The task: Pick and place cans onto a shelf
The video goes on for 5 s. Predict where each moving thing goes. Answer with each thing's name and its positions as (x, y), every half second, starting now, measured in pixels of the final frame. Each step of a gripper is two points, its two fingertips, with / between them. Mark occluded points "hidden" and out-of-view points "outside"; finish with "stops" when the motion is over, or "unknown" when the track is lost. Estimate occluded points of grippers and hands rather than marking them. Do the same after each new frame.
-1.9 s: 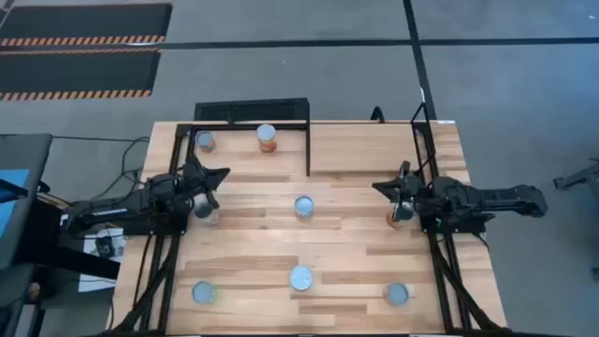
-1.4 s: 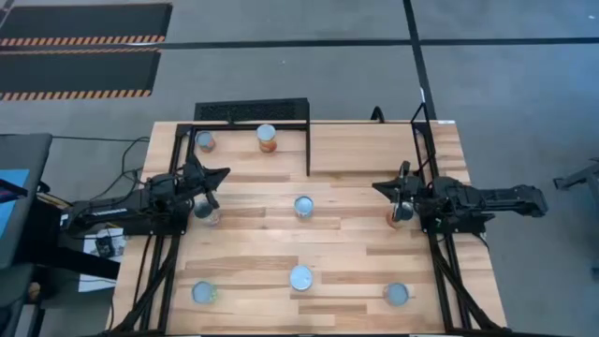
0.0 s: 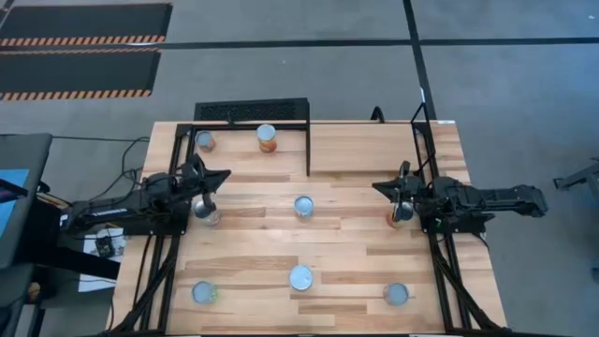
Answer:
orange-labelled can: (267, 138) (267, 138) (267, 138) (267, 138) (267, 138) (265, 139) (285, 122) (314, 131) (323, 136) (332, 140) (335, 142)
robot's left gripper: (232, 173)/(232, 173) (244, 168)/(244, 168) (265, 145)/(265, 145) (270, 134)/(272, 138) (268, 134)/(270, 140) (266, 141)/(266, 141) (281, 124)/(281, 124) (311, 133)/(311, 133) (343, 135)/(343, 135) (335, 137)/(335, 137) (337, 142)/(337, 142)

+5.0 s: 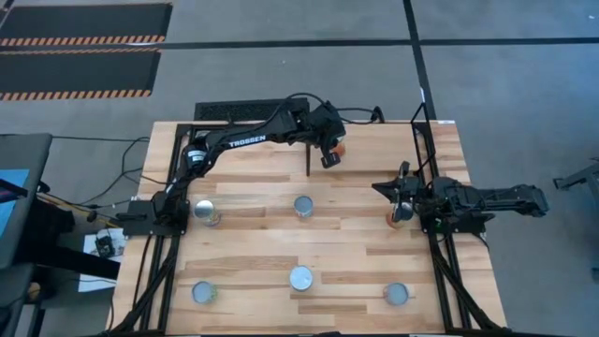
robot's left gripper: (337, 142)/(337, 142) (335, 144)/(335, 144) (332, 148)/(332, 148) (332, 152)/(332, 152) (335, 147)/(335, 147) (335, 143)/(335, 144) (331, 125)/(332, 127) (321, 140)/(321, 140) (276, 161)/(276, 161) (264, 161)/(264, 162) (256, 147)/(256, 147)

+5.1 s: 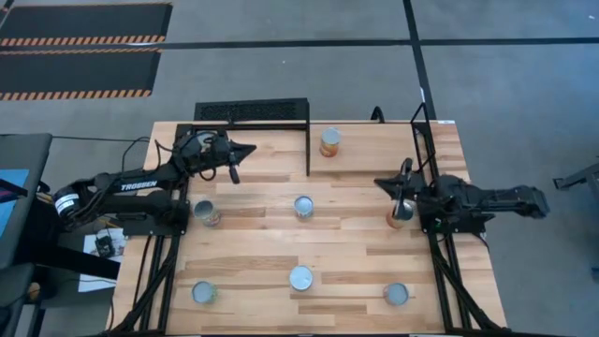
orange-labelled can: (329, 142) (329, 142) (329, 142) (329, 142) (329, 142) (328, 133) (328, 125) stops
robot's left gripper: (256, 147)/(256, 147) (256, 144)/(256, 144) (257, 147)/(257, 147) (257, 148)/(257, 148) (257, 149)/(257, 149) (257, 148)/(257, 149) (257, 149)/(257, 149) (257, 151)/(258, 151) (262, 168)/(262, 168) (264, 176)/(264, 176) (265, 177)/(265, 177)
robot's right gripper: (374, 180)/(375, 178) (370, 157)/(370, 156) (340, 148)/(342, 144) (332, 148)/(333, 143) (328, 158)/(328, 158) (326, 142)/(327, 142) (329, 134)/(329, 133) (328, 171)/(328, 171) (315, 243)/(315, 243) (311, 287)/(308, 278) (310, 291)/(307, 282)

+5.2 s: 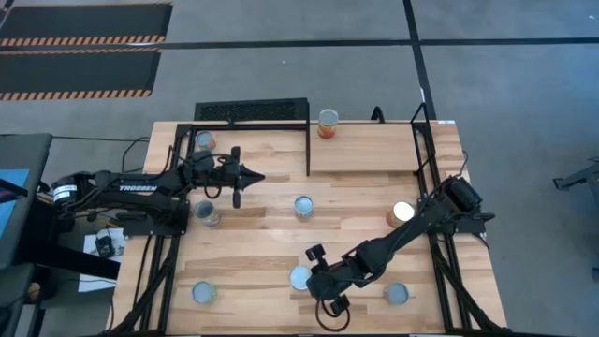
pale-labelled can: (300, 278) (303, 268) (318, 225) (345, 158) (352, 128) stops
robot's left gripper: (265, 178)/(265, 178) (266, 181)/(266, 181) (266, 181)/(266, 181) (266, 175)/(266, 175) (265, 173)/(265, 173) (265, 172)/(265, 172) (265, 172)/(265, 172) (265, 172)/(265, 172) (265, 172)/(265, 172) (265, 172)/(265, 172) (264, 160)/(264, 160)
robot's right gripper: (311, 288)/(309, 283) (307, 277)/(307, 276) (321, 232)/(321, 231) (346, 156)/(346, 156) (350, 130)/(350, 130) (348, 127)/(348, 127) (350, 125)/(350, 124) (350, 124)/(351, 123) (350, 125)/(351, 122) (349, 123)/(350, 120) (346, 123)/(346, 123)

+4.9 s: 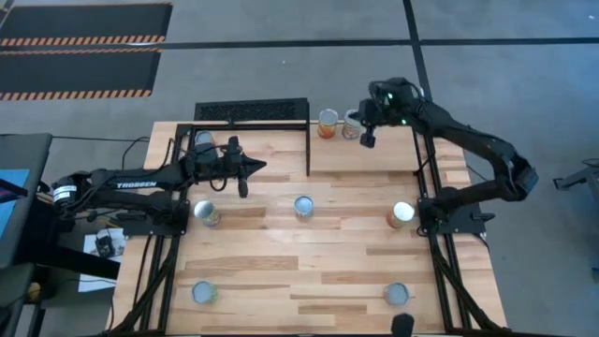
short pink-labelled can: (206, 142) hidden hidden hidden hidden hidden hidden (295, 238) (299, 242) (303, 246) (303, 246)
robot's left gripper: (266, 163)/(266, 163) (229, 146)/(229, 146) (212, 141)/(217, 144) (207, 137)/(213, 142) (215, 141)/(215, 142) (239, 164)/(239, 164) (268, 224)/(268, 225) (295, 248)/(295, 249) (302, 251)/(301, 252) (299, 252)/(297, 258) (280, 248)/(279, 250)
robot's right gripper: (348, 117)/(348, 117) (347, 146)/(347, 145) (344, 156)/(344, 155) (342, 157)/(342, 157) (340, 167)/(340, 166) (339, 171)/(339, 171) (339, 199)/(339, 199) (332, 218)/(332, 218) (326, 228)/(326, 228) (326, 228)/(326, 228) (316, 241)/(316, 240)

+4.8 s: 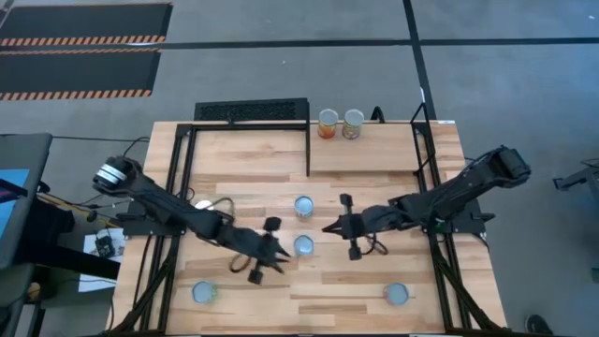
short pink-labelled can: (303, 246) (303, 246) (303, 246) (312, 235) (342, 185) (369, 139) (373, 128) stops
robot's left gripper: (290, 257)/(289, 260) (267, 232)/(267, 232) (265, 227)/(265, 227) (266, 222)/(266, 223) (268, 212)/(268, 213) (269, 200)/(269, 200) stops
robot's right gripper: (323, 232)/(323, 232) (309, 253)/(308, 248) (309, 255)/(306, 246) (313, 245)/(313, 245) (343, 192)/(342, 192) (365, 141)/(365, 141) (368, 131)/(368, 131) (370, 130)/(370, 130) stops

